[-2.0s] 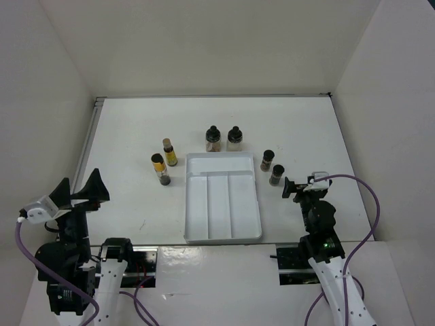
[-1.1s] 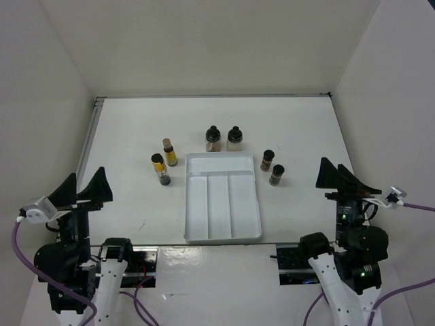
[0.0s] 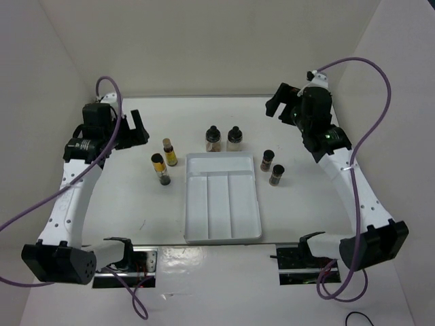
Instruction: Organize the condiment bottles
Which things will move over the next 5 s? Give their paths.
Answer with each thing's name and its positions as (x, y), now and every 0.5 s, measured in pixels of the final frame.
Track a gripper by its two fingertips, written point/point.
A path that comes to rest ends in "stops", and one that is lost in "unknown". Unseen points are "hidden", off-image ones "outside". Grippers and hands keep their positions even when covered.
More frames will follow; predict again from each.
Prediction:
tall gold bottle with black cap: (160, 169) (160, 169) (160, 169) (160, 169) (160, 169) (160, 169) (160, 169) (168, 150) (187, 149) (193, 145) (194, 150)
robot's left gripper: (124, 139)/(148, 134) (126, 148)/(149, 146) (133, 153)/(156, 152) (145, 158)/(168, 158) (148, 162)/(171, 164) (150, 162)/(166, 163) (155, 163)/(167, 164) (163, 141)/(174, 142) (188, 142)/(199, 145) (188, 139)/(199, 142) (189, 146)/(199, 148)
robot's right gripper: (268, 103)/(290, 110) (261, 113)/(283, 118) (233, 135)/(255, 134) (231, 137)/(252, 135) (234, 135)/(257, 134) (234, 137)/(256, 136) (233, 137)/(255, 137) (239, 136)/(261, 137) (262, 133)/(285, 138) (261, 142)/(283, 147) (258, 145)/(280, 149)

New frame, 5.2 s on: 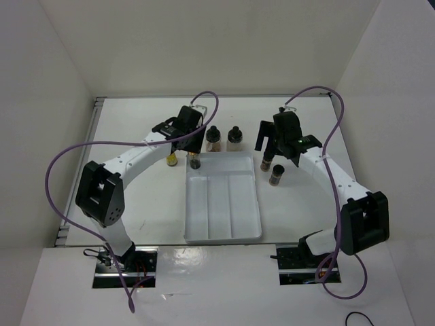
yellow-label bottle with tan cap: (170, 153) (170, 153) (170, 153) (170, 153) (170, 153) (169, 153) (165, 153) (165, 155) (178, 168) (189, 175) (194, 174)
robot's left gripper: (189, 146)/(199, 149) (183, 143)/(204, 148) (143, 109)/(169, 108) (147, 136)/(170, 135) (155, 141)/(176, 141) (159, 144)/(172, 145) (162, 145)/(170, 145) (156, 141)/(164, 141) (173, 155)/(181, 157) (190, 163)/(198, 165) (191, 164)/(198, 166)

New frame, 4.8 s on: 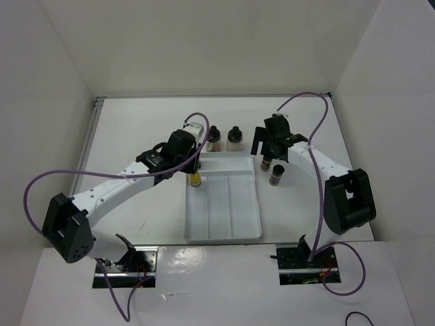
small brown spice jar: (267, 160) (267, 160) (267, 160) (267, 160) (263, 160) (241, 151) (217, 170) (217, 174) stops
robot's left gripper: (190, 162)/(198, 164) (191, 166)/(198, 168) (183, 159)/(205, 166) (174, 140)/(199, 145) (164, 141)/(190, 145) (145, 144)/(171, 140) (130, 149)/(152, 140) (132, 151)/(154, 143) (134, 152)/(155, 143) stops
robot's right gripper: (255, 152)/(276, 156) (255, 152)/(276, 156) (256, 152)/(275, 155) (260, 154)/(273, 157) (263, 155)/(273, 157) (235, 147)/(246, 147) (212, 169)/(222, 167) (214, 172)/(224, 170) (210, 173)/(230, 169) (242, 134)/(263, 139) (264, 161)/(284, 167)

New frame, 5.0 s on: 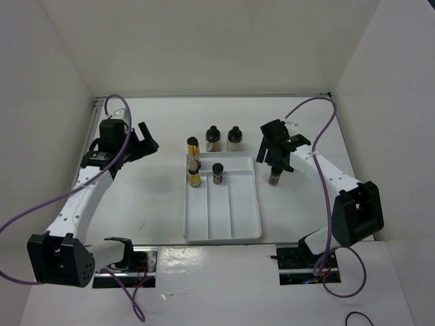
small dark spice jar: (275, 175) (274, 175) (268, 171) (232, 179) (218, 184) (215, 185) stops
robot's right gripper: (264, 161)/(284, 167) (271, 172)/(281, 175) (267, 159)/(278, 162) (227, 176)/(238, 176) (216, 183)/(227, 182) (213, 184)/(224, 183) (208, 179)/(228, 176) (240, 129)/(261, 131) (238, 123)/(256, 124) (231, 122)/(248, 122) (229, 128)/(242, 127)

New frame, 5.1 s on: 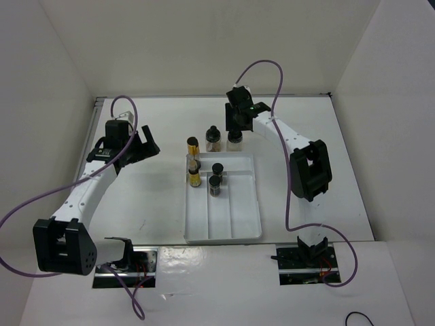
wide black-capped bottle with white contents: (235, 139) (235, 139) (236, 140) (236, 141) (237, 141) (240, 140) (245, 138) (244, 159) (244, 191) (243, 202) (244, 201)
robot's right gripper: (230, 128)/(242, 128) (233, 128)/(240, 128) (233, 130)/(241, 130) (233, 131)/(242, 131) (235, 131)/(240, 131) (239, 131)/(244, 131) (243, 123)/(249, 123) (248, 144)/(254, 144) (248, 179)/(254, 179) (243, 190)/(249, 190) (243, 187)/(249, 187)

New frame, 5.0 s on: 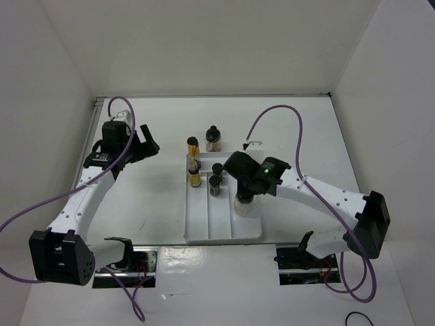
wide black-capped bottle with pinkish-brown contents: (213, 139) (213, 139) (213, 139) (213, 139) (213, 139) (213, 139) (213, 139) (213, 139) (217, 138) (226, 135) (246, 147)
robot's right gripper: (243, 187)/(249, 187) (241, 184)/(247, 184) (231, 184)/(255, 184) (226, 130)/(251, 132) (211, 133)/(231, 130) (209, 127)/(225, 125) (208, 130)/(221, 128) (209, 130)/(218, 129) (212, 129)/(218, 128) (221, 119)/(227, 118) (244, 133)/(251, 133)

